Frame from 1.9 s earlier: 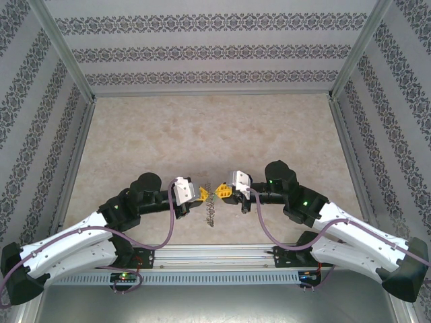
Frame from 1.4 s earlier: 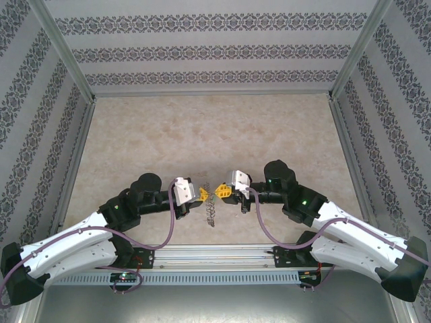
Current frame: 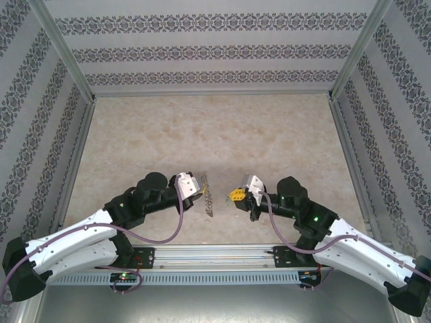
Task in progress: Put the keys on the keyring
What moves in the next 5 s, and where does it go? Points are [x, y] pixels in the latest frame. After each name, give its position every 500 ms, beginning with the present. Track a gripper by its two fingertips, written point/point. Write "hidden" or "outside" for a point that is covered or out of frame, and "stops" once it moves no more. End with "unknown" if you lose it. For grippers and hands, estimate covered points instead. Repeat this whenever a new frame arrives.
large metal keyring with small rings: [207, 195] [201, 201] [198, 199] [195, 197] [195, 199] [193, 196] [190, 196] stops
key with green tag: [228, 201] [240, 203] hidden hidden [238, 199] stops
robot's left gripper: [205, 187]/[205, 188] [196, 188]/[197, 188] [193, 188]/[193, 189] [192, 188]/[193, 189] [191, 190]/[192, 190] [189, 189]/[189, 189] [187, 189]/[187, 189] stops
robot's right gripper: [230, 196]/[230, 196] [242, 199]/[242, 199] [237, 194]/[237, 194] [235, 191]/[235, 191] [232, 188]/[237, 186] [231, 185]/[237, 181] [228, 195]/[236, 188] [230, 195]/[237, 188] stops

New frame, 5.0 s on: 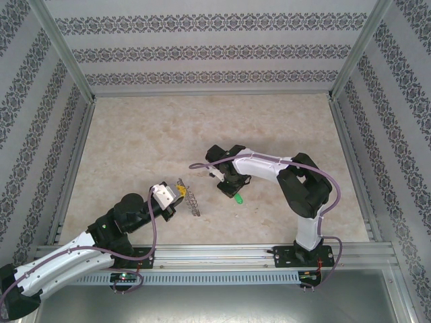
large metal keyring with small rings: [189, 197] [188, 197] [188, 197] [188, 198] [188, 198] [187, 198] [188, 198] [188, 198] [189, 198] [195, 202] [211, 209]
key with green tag: [236, 196] [237, 196] [237, 196] [236, 196] [236, 197] [236, 197] [236, 197] [236, 197] [234, 196] [228, 195] [222, 198]
robot's left gripper: [185, 189]/[185, 190] [185, 189]/[185, 190] [185, 190]/[185, 190] [185, 190]/[185, 190] [185, 190]/[185, 190] [185, 190]/[185, 190] [185, 190]/[185, 190] [185, 190]/[185, 190] [185, 190]/[185, 190] [192, 197]/[193, 197] [209, 199]/[209, 200]
robot's right gripper: [232, 193]/[235, 190] [233, 193]/[236, 191] [233, 192]/[235, 190] [235, 193]/[236, 192] [233, 191]/[235, 190] [234, 191]/[235, 190] [233, 192]/[235, 190] [233, 193]/[235, 191] [234, 191]/[234, 191] [228, 190]/[228, 190] [223, 195]/[223, 195]

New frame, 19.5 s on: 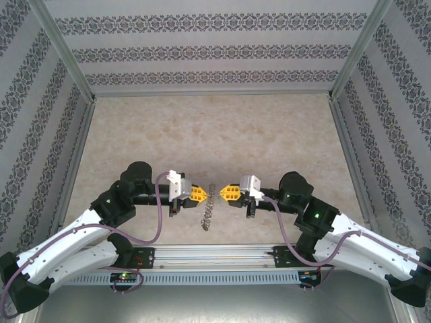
key with green tag: [220, 198] [217, 198] [215, 199] [214, 199] [213, 198] [211, 198] [211, 197] [211, 196] [210, 195] stops
robot's right gripper: [220, 194]/[220, 194] [217, 196]/[217, 196] [215, 197]/[215, 197] [215, 196]/[215, 196] [213, 195]/[213, 195] [212, 194]/[212, 194] [212, 193]/[212, 193] [211, 193]/[211, 193] [210, 191]/[210, 191] stops

